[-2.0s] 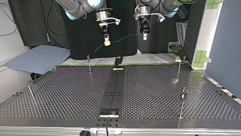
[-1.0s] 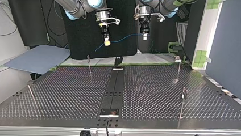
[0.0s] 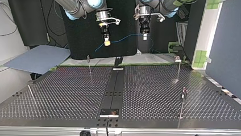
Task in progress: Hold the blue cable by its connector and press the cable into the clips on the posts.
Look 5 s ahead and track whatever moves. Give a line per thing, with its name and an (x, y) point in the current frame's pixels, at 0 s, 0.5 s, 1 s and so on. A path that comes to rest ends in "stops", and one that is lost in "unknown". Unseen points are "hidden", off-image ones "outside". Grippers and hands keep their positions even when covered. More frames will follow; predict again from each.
blue cable: (131, 35) (131, 35) (131, 35) (133, 33) (135, 32) (135, 32) (135, 32) (134, 35) (137, 40) (142, 44) (147, 49)
robot's left gripper: (145, 39) (145, 39) (145, 39) (144, 38) (144, 38) (144, 38) (145, 37) (145, 40) (149, 45) (155, 51) (164, 57)
robot's right gripper: (108, 43) (108, 43) (108, 43) (111, 41) (115, 38) (115, 38) (115, 38) (110, 40) (113, 46) (119, 50) (125, 54)

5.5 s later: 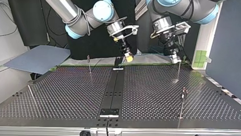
blue cable: (153, 53) (157, 56) (160, 63) (164, 72) (168, 78) (170, 80) (169, 82) (168, 85) (168, 87) (168, 88) (167, 89)
robot's left gripper: (176, 62) (183, 64) (183, 66) (191, 73) (200, 85) (205, 91) (205, 91) (204, 96) (206, 102) (213, 109) (210, 111)
robot's right gripper: (130, 58) (133, 64) (135, 73) (136, 83) (133, 85) (131, 85) (129, 86) (126, 88) (120, 91) (113, 95) (109, 100)

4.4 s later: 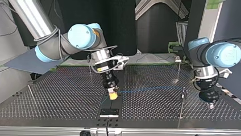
blue cable: (169, 88) (167, 89) (166, 89) (166, 89) (166, 87) (165, 85) (163, 83) (160, 77) (159, 74) (159, 75) (159, 78)
robot's left gripper: (212, 108) (210, 111) (208, 112) (205, 112) (202, 112) (200, 108) (198, 96) (189, 79) (190, 74) (186, 76) (189, 84)
robot's right gripper: (115, 94) (109, 99) (109, 103) (109, 103) (110, 102) (111, 102) (113, 101) (115, 99) stops

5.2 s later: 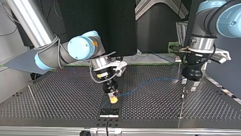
blue cable: (160, 79) (159, 79) (158, 78) (158, 78) (155, 76) (142, 75) (125, 77) (127, 77) (132, 75) (133, 75) (135, 76)
robot's left gripper: (189, 86) (186, 84) (186, 84) (186, 84) (181, 79) (165, 71) (143, 66) (135, 66) (137, 72) (136, 76) (137, 79)
robot's right gripper: (115, 97) (115, 97) (115, 97) (115, 97) (115, 96) (115, 96) (116, 95) (117, 94) (120, 88) stops

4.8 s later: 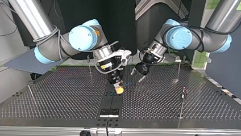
blue cable: (134, 75) (136, 77) (137, 77) (139, 78) (141, 79) (146, 80) (154, 79) (162, 74) (169, 74) (172, 79) (173, 85)
robot's left gripper: (137, 78) (135, 80) (135, 80) (137, 82) (139, 81) (150, 82) (165, 83) (178, 75) (190, 76) (198, 89) (198, 92)
robot's right gripper: (121, 87) (123, 86) (124, 86) (124, 86) (124, 86) (124, 85) (125, 83) (131, 81) (138, 81) (141, 84) (140, 87)

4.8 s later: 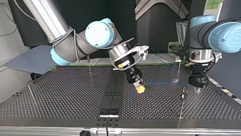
blue cable: (173, 83) (171, 87) (170, 90) (168, 93) (167, 93) (167, 93) (166, 91) (166, 89) stops
robot's left gripper: (199, 92) (197, 94) (197, 100) (202, 103) (202, 104) (202, 103) (201, 102) (195, 86) (186, 76) (188, 78) (184, 85)
robot's right gripper: (141, 87) (138, 88) (133, 90) (124, 94) (121, 97) (121, 98) (122, 98) (123, 97) stops

